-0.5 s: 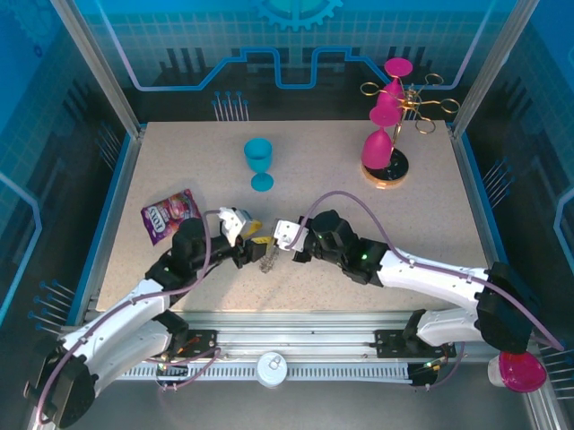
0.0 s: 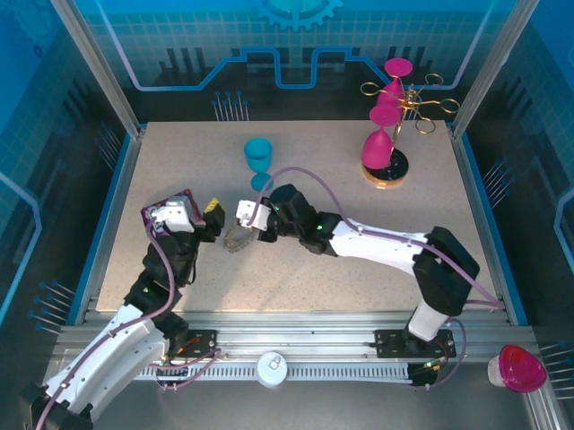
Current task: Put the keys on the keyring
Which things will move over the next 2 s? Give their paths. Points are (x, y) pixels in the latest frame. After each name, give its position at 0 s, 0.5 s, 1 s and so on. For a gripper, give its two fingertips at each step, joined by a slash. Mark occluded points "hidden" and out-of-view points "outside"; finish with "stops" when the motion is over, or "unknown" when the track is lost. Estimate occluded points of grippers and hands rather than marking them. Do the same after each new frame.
black keyring disc with clips: (241, 235) (237, 245) (258, 254) stops
robot's left gripper: (189, 199)/(215, 199) (174, 204)/(202, 198) (177, 208)/(212, 203) (175, 214)/(208, 211) (187, 205)/(218, 205)
robot's right gripper: (247, 217)/(247, 217) (267, 249)/(267, 248) (318, 245)/(320, 229) (369, 213)/(384, 207) (368, 205)/(388, 199)

